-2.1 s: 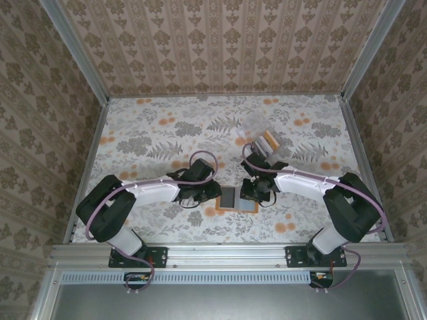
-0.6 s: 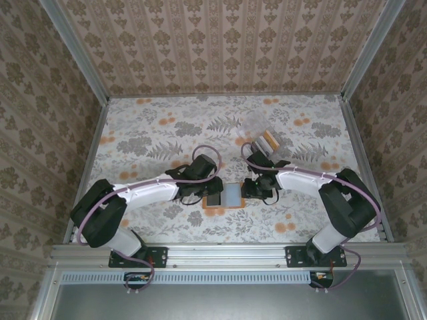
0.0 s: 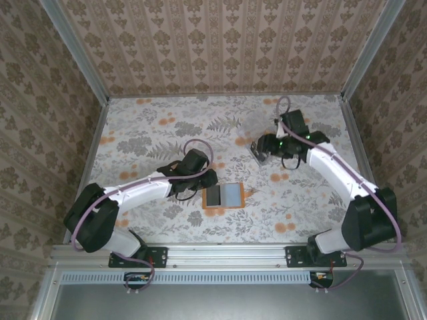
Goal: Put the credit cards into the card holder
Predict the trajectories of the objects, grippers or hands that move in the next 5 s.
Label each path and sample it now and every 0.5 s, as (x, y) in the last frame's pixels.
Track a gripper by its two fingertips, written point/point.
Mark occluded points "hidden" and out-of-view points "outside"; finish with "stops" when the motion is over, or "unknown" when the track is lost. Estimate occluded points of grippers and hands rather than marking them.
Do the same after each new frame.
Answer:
clear plastic card box: (262, 139) (254, 143) (247, 147) (239, 151) (236, 151) (236, 151) (236, 151) (236, 151) (236, 151) (237, 151) (240, 151)
white credit card: (259, 153) (252, 155) (244, 158) (237, 161) (234, 163) (234, 163) (234, 163) (234, 163) (234, 163) hidden hidden
robot's left gripper: (207, 181)/(214, 179) (205, 176)/(214, 173) (204, 175)/(213, 172) (204, 175)/(213, 172) (202, 173)/(211, 171) (197, 174)/(206, 171) (194, 175)/(204, 172) (193, 175)/(202, 171) stops
robot's right gripper: (259, 147)/(271, 150) (269, 126)/(282, 131) (256, 130)/(267, 135) (242, 138)/(253, 144) (248, 138)/(260, 139) (234, 154)/(241, 152) (236, 156)/(244, 153) (237, 156)/(243, 153) (239, 157)/(244, 153) (241, 154)/(246, 151) (243, 153)/(245, 151)

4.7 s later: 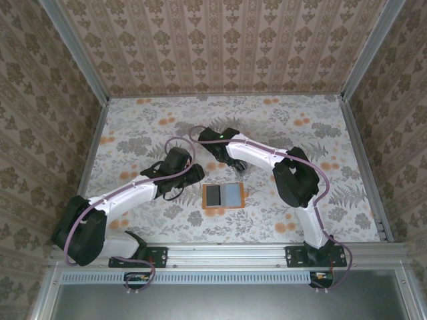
white credit card: hidden hidden (232, 156) (230, 158) (228, 160) (226, 160) (226, 160) (224, 165) (214, 182) (216, 187) (217, 191)
robot's left gripper: (191, 177)/(200, 173) (190, 177)/(200, 173) (191, 178)/(200, 174) (197, 172)/(205, 168) (213, 163)/(220, 158) (218, 160)/(223, 155) (220, 157)/(221, 156) (219, 158)/(219, 158) (210, 178)/(210, 178) (214, 184)/(214, 184) (215, 186)/(215, 186)
robot's right gripper: (242, 153)/(246, 151) (243, 152)/(245, 151) (242, 152)/(243, 151) (247, 150)/(247, 150) (237, 157)/(237, 157) (230, 156)/(231, 156) (232, 156)/(232, 156) (232, 158)/(235, 160) (232, 184)/(237, 185) (243, 187)/(247, 188) (249, 195)/(252, 195)

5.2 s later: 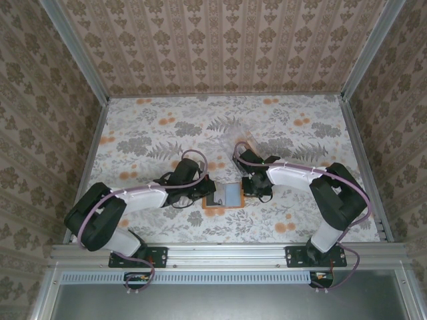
white credit card: (218, 193) (221, 193) (222, 193) (222, 193) (223, 193) (222, 193) (223, 194) (224, 194) (226, 194) (230, 193) (230, 193)
robot's left gripper: (215, 188)/(215, 188) (218, 189)/(218, 189) (219, 188)/(219, 188) (219, 188)/(219, 188) (219, 189)/(220, 189) (217, 188)/(217, 188) (219, 189)/(219, 189) (222, 189)/(222, 189) (220, 189)/(220, 189) (224, 190)/(228, 189) (221, 192)/(224, 192)
robot's right gripper: (249, 195)/(252, 195) (249, 195)/(252, 195) (248, 194)/(252, 195) (245, 189)/(248, 189) (246, 193)/(246, 193) (246, 193)/(246, 193) (246, 193)/(246, 193) (245, 193)/(246, 193) (244, 192)/(245, 192) stops

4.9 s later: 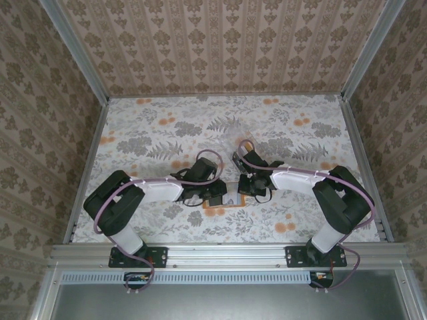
robot's left gripper: (222, 192)/(225, 191) (222, 192)/(226, 191) (222, 193)/(227, 191) (216, 194)/(222, 193) (213, 187)/(219, 187) (201, 179)/(213, 176) (196, 178)/(208, 175) (190, 179)/(202, 174) stops
robot's right gripper: (242, 192)/(243, 192) (240, 192)/(241, 193) (241, 192)/(241, 193) (242, 194)/(243, 194) (244, 177)/(251, 178) (244, 160)/(253, 158) (239, 161)/(247, 158) (239, 161)/(245, 157) (238, 162)/(245, 158) (242, 158)/(244, 156) (243, 156)/(243, 156)

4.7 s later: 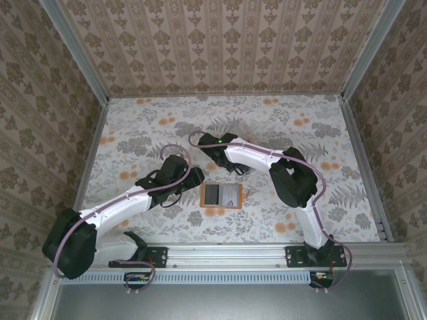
black credit card: (240, 163) (240, 163) (240, 163) (240, 163) (241, 163) (241, 162) (239, 160) (241, 172) (243, 187) (242, 192) (241, 192)
robot's left gripper: (187, 180)/(200, 175) (187, 180)/(200, 175) (188, 181)/(200, 176) (188, 182)/(200, 177) (188, 183)/(201, 177) (188, 183)/(201, 178) (188, 183)/(201, 178) (188, 185)/(200, 180) (192, 192)/(203, 188) (194, 194)/(205, 190) (196, 195)/(205, 191)
robot's right gripper: (243, 157)/(243, 157) (243, 156)/(243, 156) (240, 158)/(241, 158) (239, 161)/(240, 161) (239, 163)/(241, 161) (240, 163)/(241, 162) (239, 159)/(240, 159) (243, 162)/(243, 162) (245, 189)/(246, 189) stops

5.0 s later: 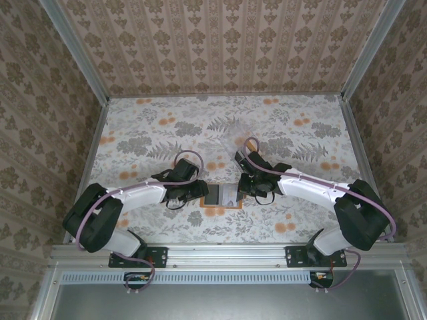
white credit card: (230, 195) (230, 195) (230, 195) (230, 195) (229, 195) (228, 195) (227, 194) (225, 191) (223, 191) (220, 191) (218, 192)
black credit card: (241, 192) (241, 192) (241, 192) (241, 192) (240, 192) (239, 192) (237, 190) (235, 187) (231, 185) (227, 186) (227, 186)
robot's right gripper: (243, 190)/(243, 190) (243, 189)/(243, 190) (243, 190)/(243, 190) (244, 191)/(245, 191) (241, 190)/(242, 190) (241, 190)/(242, 190) (240, 188)/(241, 188) (237, 184)/(237, 184) (233, 183)/(233, 184) stops

